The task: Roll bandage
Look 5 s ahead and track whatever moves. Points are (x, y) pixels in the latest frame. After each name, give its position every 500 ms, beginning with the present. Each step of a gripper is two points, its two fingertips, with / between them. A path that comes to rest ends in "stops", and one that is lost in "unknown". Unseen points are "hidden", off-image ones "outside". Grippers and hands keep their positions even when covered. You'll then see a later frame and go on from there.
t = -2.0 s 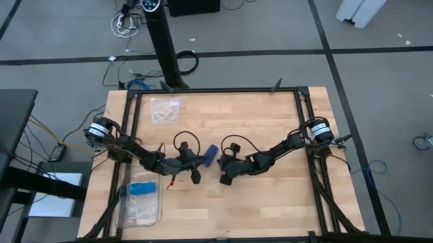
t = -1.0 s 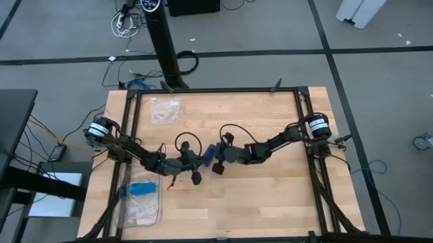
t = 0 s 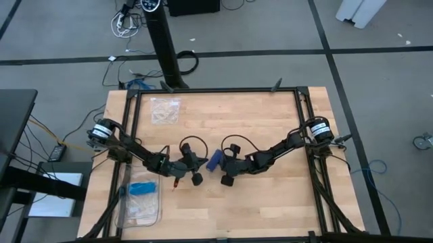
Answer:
dark blue bandage roll: (215, 160) (219, 163) (221, 165) (225, 173) (224, 171) (225, 173) (227, 175) stops
robot's left gripper: (208, 160)/(208, 160) (214, 165)/(214, 165) (214, 165)/(214, 166) (214, 166)/(214, 166) (214, 167)/(214, 167) (217, 169)/(217, 169) (218, 172)/(218, 173) (219, 175)/(219, 175) stops
robot's right gripper: (219, 164)/(219, 163) (219, 172)/(219, 172) (218, 171)/(218, 171) (219, 180)/(219, 180) (219, 174)/(219, 174) (221, 173)/(221, 173) (225, 179)/(225, 179) (225, 180)/(225, 180) (224, 183)/(224, 183) (222, 175)/(222, 175) (226, 180)/(226, 180)

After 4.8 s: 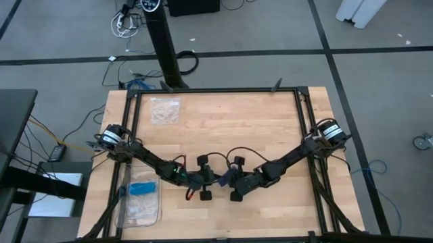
clear zip bag: (165, 111) (165, 111) (165, 111) (165, 111) (165, 111) (165, 111) (165, 112) (166, 112) (175, 119) (192, 131) (208, 142)
robot's left gripper: (220, 176)/(220, 177) (220, 175)/(220, 175) (219, 170)/(219, 170) (189, 143)/(189, 143) (176, 126)/(178, 128) (170, 120)/(173, 124) (172, 123)/(172, 124) (180, 131)/(180, 131) (166, 112)/(166, 113) (190, 127)/(190, 127) (206, 136)/(206, 136)
robot's right gripper: (224, 178)/(224, 178) (227, 183)/(227, 182) (231, 189)/(231, 188) (235, 201)/(235, 198) (235, 198)/(235, 198) (235, 199)/(235, 197) (235, 199)/(235, 197) (234, 174)/(234, 172) (229, 169)/(229, 169) (229, 171)/(229, 171) (231, 174)/(231, 173)

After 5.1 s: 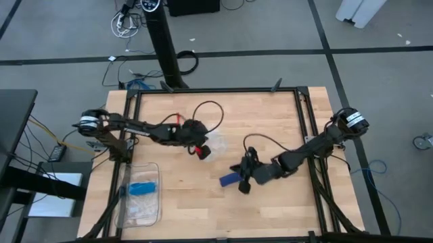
clear zip bag: (211, 144) (210, 142) (209, 142) (206, 142) (207, 142) (208, 142) (209, 142) (211, 142) (216, 145) (221, 149) (226, 153)
robot's left gripper: (208, 138)/(208, 138) (209, 154)/(209, 154) (203, 148)/(205, 150) (185, 147)/(187, 148) (188, 146)/(191, 147) (190, 142)/(194, 143) (192, 140)/(196, 141) (192, 140)/(196, 141) (201, 133)/(204, 134) (211, 135)/(211, 136) (214, 146)/(214, 146)
robot's right gripper: (230, 168)/(231, 167) (223, 137)/(225, 134) (220, 143)/(223, 139) (220, 144)/(222, 140) (219, 144)/(221, 140) (218, 144)/(220, 140) (217, 144)/(219, 140) (216, 144)/(218, 140) (216, 145)/(218, 140) (217, 149)/(218, 144) (226, 152)/(226, 146)

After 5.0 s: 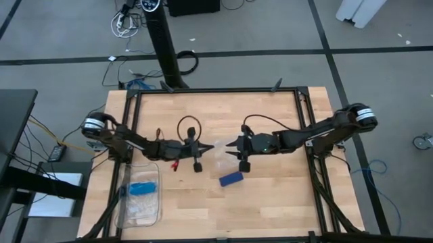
clear zip bag: (226, 153) (227, 158) (229, 163) (229, 165) (229, 166) (225, 165) stops
robot's left gripper: (214, 146)/(214, 146) (218, 156)/(218, 156) (220, 157)/(220, 157) (220, 160)/(220, 160) (220, 159)/(220, 159) (219, 152)/(219, 156) (222, 153)/(223, 160) (222, 156)/(222, 158) stops

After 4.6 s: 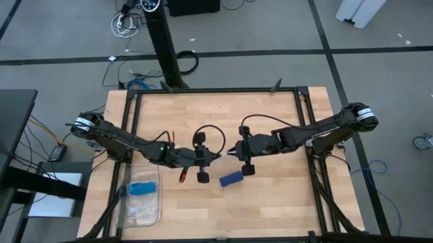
clear zip bag: (224, 162) (224, 162) (224, 161) (225, 161) (226, 159) (226, 157) (226, 155) stops
robot's left gripper: (221, 155)/(221, 156) (222, 155)/(222, 155) (223, 154)/(223, 154) (223, 153)/(223, 154) (223, 153)/(223, 153) (221, 148)/(221, 148) (218, 147)/(218, 147) (219, 146)/(219, 146) (219, 146)/(219, 146) (219, 146)/(219, 146) (217, 143)/(217, 143)
robot's right gripper: (228, 154)/(228, 152) (228, 158)/(227, 152) (227, 156)/(226, 151) (227, 154)/(227, 153) (232, 156)/(232, 155) (239, 156)/(239, 156) (241, 157)/(242, 152) (234, 152)/(235, 146) (232, 150)/(232, 149) (235, 152)/(235, 151) (240, 156)/(241, 153)

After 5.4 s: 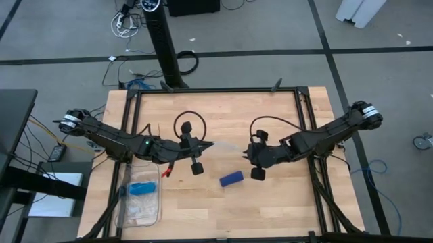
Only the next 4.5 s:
clear zip bag: (227, 151) (227, 151) (227, 151) (227, 151) (228, 150) (228, 156) (227, 161) (227, 165) stops
robot's left gripper: (214, 142)/(214, 142) (214, 144)/(214, 144) (215, 144)/(215, 144) (214, 143)/(214, 143) (214, 142)/(214, 142) (215, 149)/(215, 149) (214, 153)/(214, 153) (214, 153)/(214, 156) (214, 157)/(214, 161) (214, 161)/(214, 161)
robot's right gripper: (243, 157)/(243, 153) (238, 153)/(239, 147) (237, 150)/(237, 149) (241, 151)/(241, 150) (248, 153)/(249, 149) (243, 159)/(244, 154) (240, 160)/(240, 160) (241, 162)/(241, 162) stops

